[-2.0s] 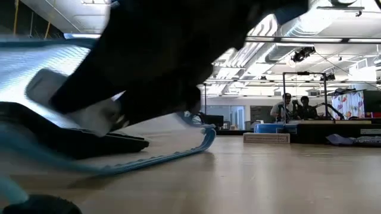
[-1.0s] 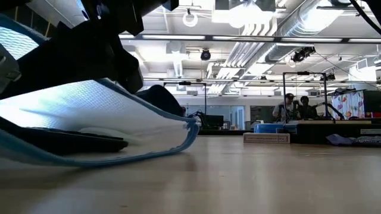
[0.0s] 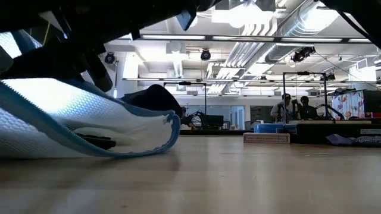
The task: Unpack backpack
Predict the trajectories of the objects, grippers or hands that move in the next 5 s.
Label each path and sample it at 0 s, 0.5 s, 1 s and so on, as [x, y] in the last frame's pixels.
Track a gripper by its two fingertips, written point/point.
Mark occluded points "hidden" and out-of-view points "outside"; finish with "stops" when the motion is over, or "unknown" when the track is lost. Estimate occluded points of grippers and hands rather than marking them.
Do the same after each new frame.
white mesh pouch with blue zipper: [63, 107] [65, 110] [68, 107] [80, 106] [74, 115] [74, 122] [76, 123] [80, 119] [83, 120] stops
light grey charger block: [0, 64] [49, 102] [90, 120] [114, 125] [143, 131] [142, 133] stops
flat black case: [45, 136] [55, 135] [71, 134] [74, 131] [82, 131] stops
robot's right gripper: outside [43, 122]/[66, 129] [57, 114]/[99, 122] [73, 86]/[110, 90] [148, 110]/[165, 101] [147, 131]/[155, 124] [134, 122]/[135, 121] [166, 129]/[166, 129] [272, 111]/[272, 111] [340, 82]/[340, 82] [356, 126]/[362, 126]

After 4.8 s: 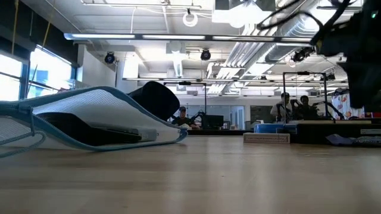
flat black case: [85, 131] [85, 131] [85, 131] [85, 131] [85, 131] [85, 131] [85, 131] [85, 131] [85, 131] [85, 131] [93, 132]
purple snack packet: [358, 140] [359, 140] [359, 139] [350, 140] [345, 141] [343, 141] [342, 141] [325, 129] [284, 102] [239, 87] [213, 83]
robot's left gripper: outside outside outside outside outside outside outside outside outside [131, 71]/[126, 81] [100, 80]/[98, 84]
robot's right gripper: [354, 109]/[355, 109] [341, 135]/[357, 134] [331, 144]/[346, 144] [329, 131]/[329, 131] [314, 104]/[314, 104] [335, 121]/[329, 119] [346, 147]/[337, 138] [329, 147]/[329, 146] [264, 69]/[264, 69] [219, 94]/[219, 94] [210, 84]/[210, 84]

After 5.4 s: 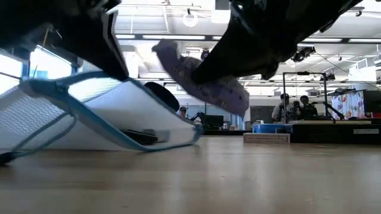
white mesh pouch with blue zipper: [95, 115] [105, 97] [106, 92] [102, 92] [105, 96] [106, 94] [104, 92] [104, 92] [104, 93] [104, 96] [104, 98]
light grey charger block: [156, 136] [198, 139] [203, 137] [190, 129] [190, 140] stops
flat black case: [104, 133] [132, 137] [135, 138] [127, 137] [125, 139] [123, 138] [118, 137] [116, 137] [116, 137] [113, 136] [111, 135]
purple snack packet: [202, 80] [164, 85] [139, 111] [123, 118] [129, 126] [130, 126] [127, 125] [126, 124] stops
robot's left gripper: [127, 71]/[127, 71] [132, 7]/[132, 7] [123, 2]/[123, 2] outside [122, 25]/[122, 25] [117, 16]/[117, 16] [107, 8]/[107, 8] [108, 8]/[108, 8] [107, 9]/[107, 9] [106, 9]/[106, 9] [107, 22]/[107, 22]
robot's right gripper: [194, 82]/[194, 82] [160, 83]/[160, 83] [128, 111]/[129, 109] [135, 90]/[153, 77] [157, 48]/[156, 39] [218, 27]/[219, 22] [259, 133]/[260, 131] [255, 132]/[255, 132] [265, 107]/[262, 106] [294, 147]/[267, 136] [285, 138]/[266, 133]

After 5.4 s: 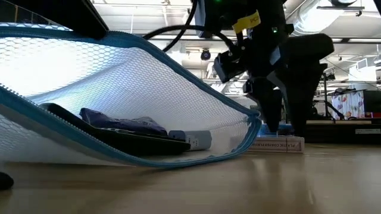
white mesh pouch with blue zipper: [104, 100] [102, 100] [102, 100] [103, 99] [104, 94] [99, 90] [86, 94] [83, 100] [93, 115] [87, 119] [74, 122]
light grey charger block: [190, 140] [188, 140] [187, 140] [187, 140] [190, 140] [189, 137] [158, 133] [146, 136] [144, 137] [141, 137] [133, 138]
flat black case: [108, 135] [106, 135] [106, 135] [108, 135] [116, 136] [112, 135] [87, 133] [77, 132] [97, 133] [81, 133] [47, 131]
purple snack packet: [123, 124] [121, 124] [121, 124] [121, 124] [126, 125] hidden hidden hidden [101, 125] [93, 125] [73, 125]
box of playing cards: [270, 144] [270, 144] [290, 137] [291, 121] [216, 69] [148, 68] [124, 107] [166, 133] [206, 142] [178, 146] [86, 151]
robot's left gripper: [106, 28]/[106, 28] [105, 27]/[105, 27] [104, 28]/[104, 28] [105, 27]/[105, 27] [111, 11]/[111, 11] outside outside outside outside outside outside
robot's right gripper: [296, 133]/[273, 133] [262, 138]/[252, 133] [274, 169]/[265, 159] [305, 114]/[293, 119] [232, 32]/[221, 84] [128, 76]/[142, 102] [92, 83]/[126, 100] [98, 80]/[129, 93] [219, 114]/[232, 106] [264, 163]/[271, 146] [135, 132]/[155, 135]

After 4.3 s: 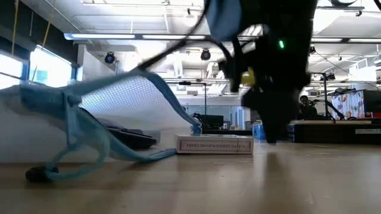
white mesh pouch with blue zipper: [95, 118] [74, 122] [74, 122] [74, 122] [71, 119] [71, 125] [70, 116] [68, 107] [68, 114] [68, 110] [69, 109]
light grey charger block: [144, 137] [137, 137] [126, 138] [126, 138] [126, 138] [126, 138] [126, 138] [126, 137] [124, 137] stops
flat black case: [101, 134] [51, 131] [42, 131] [42, 131] [42, 131] [42, 131] [42, 131] [42, 131] [42, 131] [45, 131] [47, 131]
purple snack packet: [101, 125] [80, 125] [63, 124] [63, 124] [63, 124] [63, 124] [63, 124] [63, 124] [63, 126] hidden hidden
box of playing cards: [215, 144] [122, 149] [33, 154] [33, 154] [33, 153] [33, 154] [36, 119] [39, 83] [66, 106] [78, 118] [90, 126]
robot's right gripper: [273, 143]/[280, 124] [160, 149]/[179, 147] [107, 105]/[126, 112] [58, 93]/[85, 100] [48, 103]/[81, 112] [42, 164]/[73, 154] [46, 158]/[72, 153] [49, 86]/[74, 104] [71, 97]/[100, 114] [66, 85]/[100, 106] [69, 87]/[100, 108]

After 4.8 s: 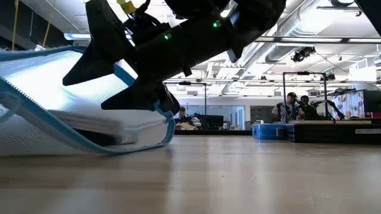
white mesh pouch with blue zipper: [68, 105] [71, 114] [71, 116] [61, 116] [48, 115] [43, 116] [40, 117] [46, 117] [51, 122] stops
light grey charger block: [121, 137] [123, 137] [123, 137] hidden hidden hidden hidden hidden hidden hidden [90, 135]
flat black case: [48, 131] [45, 131] [45, 131] [30, 133] [12, 136] [8, 136] [7, 137] [11, 138] [21, 138] [21, 138] [24, 136]
purple snack packet: hidden [65, 125] [65, 125] hidden hidden hidden hidden hidden [54, 127] [55, 126] [61, 124]
box of playing cards: [83, 124] [99, 129] [102, 130] [73, 126] [36, 121] [31, 121] [23, 119] [42, 125] [92, 143] [89, 144] [15, 147]
robot's right gripper: [65, 83]/[100, 106] [119, 96]/[140, 107] [147, 143]/[165, 145] [111, 127]/[130, 134] [74, 126]/[95, 136] [93, 135]/[114, 142] [54, 125]/[78, 130] [84, 111]/[106, 111] [117, 131]/[136, 123] [145, 154]/[162, 146] [44, 122]/[73, 124]

